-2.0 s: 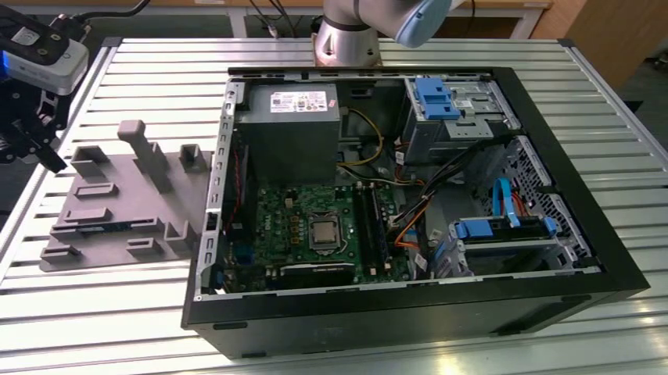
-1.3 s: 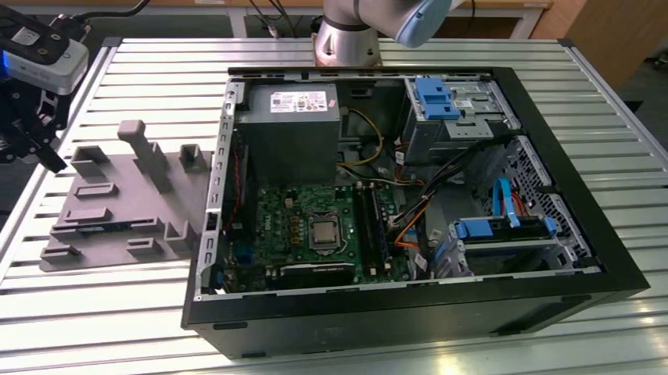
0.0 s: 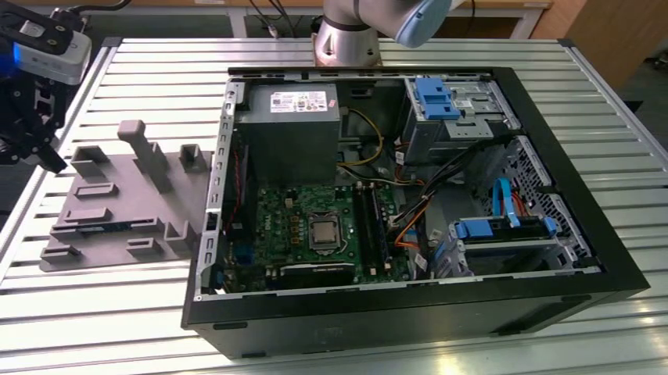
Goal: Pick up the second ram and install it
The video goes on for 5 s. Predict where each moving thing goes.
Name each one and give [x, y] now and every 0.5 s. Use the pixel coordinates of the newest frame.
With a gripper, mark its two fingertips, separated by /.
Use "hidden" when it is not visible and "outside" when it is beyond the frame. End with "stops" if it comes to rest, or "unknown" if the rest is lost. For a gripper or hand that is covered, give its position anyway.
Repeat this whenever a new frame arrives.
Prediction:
gripper: [59, 183]/[59, 183] [59, 184]/[59, 184] [60, 185]/[59, 185] [60, 186]/[60, 186] [60, 187]/[60, 187] [60, 187]/[60, 188] [64, 188]/[63, 189] [64, 189]/[64, 190] [65, 187]/[63, 192] [70, 179]/[60, 202] [72, 177]/[59, 205]

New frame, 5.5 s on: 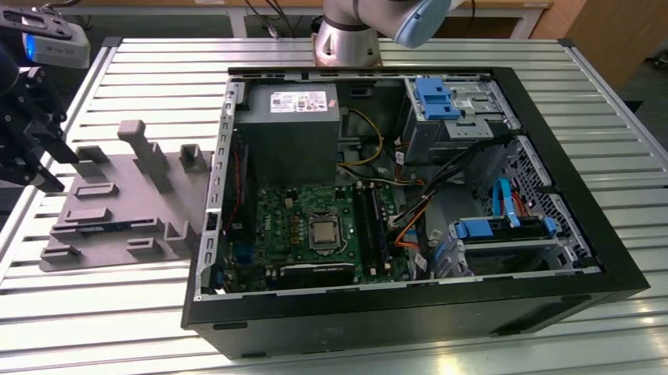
gripper: [72, 178]/[59, 205] [72, 178]/[59, 205] [73, 179]/[60, 206] [75, 182]/[63, 210] [78, 187]/[65, 214] [81, 191]/[69, 218] [81, 192]/[69, 218] [82, 192]/[70, 219] [86, 196]/[74, 223] [90, 200]/[78, 226] [91, 201]/[80, 227]

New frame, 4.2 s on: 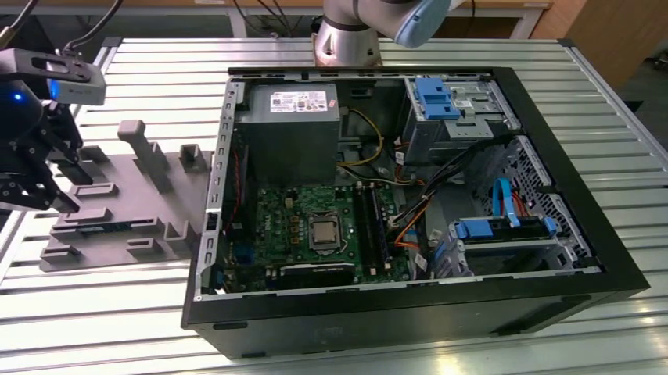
gripper: [87, 197]/[76, 224] [91, 201]/[80, 227] [91, 201]/[80, 227] [92, 202]/[81, 228] [94, 205]/[84, 231] [97, 207]/[86, 233] [98, 208]/[87, 234] [99, 212]/[89, 237] [101, 215]/[91, 240] [104, 217]/[95, 242] [107, 222]/[99, 247]

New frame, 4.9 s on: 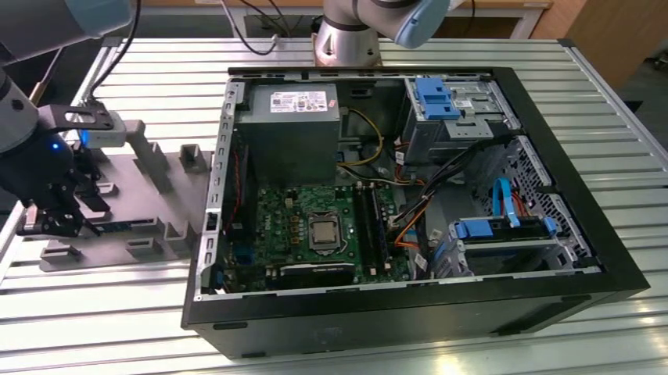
gripper: [106, 222]/[98, 246] [108, 225]/[100, 249] [108, 226]/[101, 249] [109, 229]/[103, 248] [109, 231]/[103, 249] [109, 233]/[105, 246] stops

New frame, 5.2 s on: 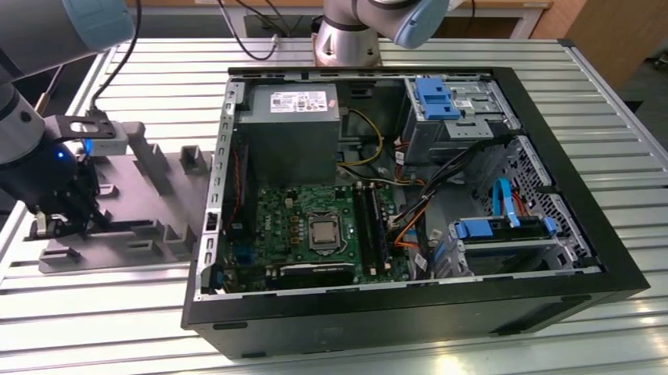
RAM stick: [102, 227] [99, 224] [97, 221] [94, 218] [94, 218] [94, 218] [93, 217] [91, 214] [89, 211] stops
gripper: [105, 236]/[104, 238] [101, 232]/[100, 235] [96, 228]/[95, 231] [95, 227]/[94, 230] [95, 227]/[94, 229] [95, 227]/[94, 229] [93, 226]/[92, 228] [90, 223]/[89, 226] [88, 221]/[87, 224] stops

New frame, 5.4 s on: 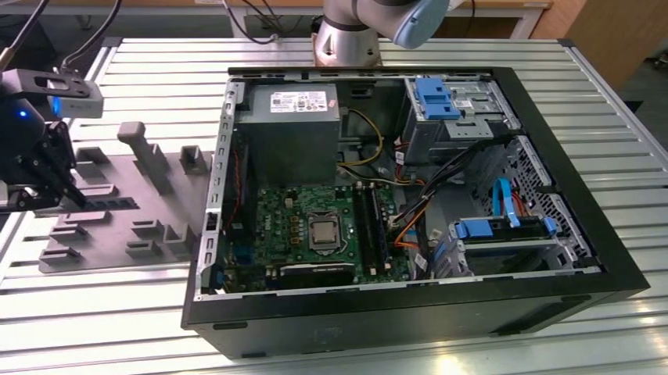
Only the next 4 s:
RAM stick: [85, 206] [83, 204] [81, 203] [81, 202] [80, 202] [79, 201] [77, 198] [74, 195] [71, 192]
gripper: [82, 216]/[81, 219] [80, 214]/[79, 217] [78, 213]/[77, 216] [78, 213]/[77, 216] [78, 213]/[77, 216] [77, 212]/[76, 214] [73, 209]/[72, 212] [70, 206]/[69, 209] [67, 204]/[66, 206]

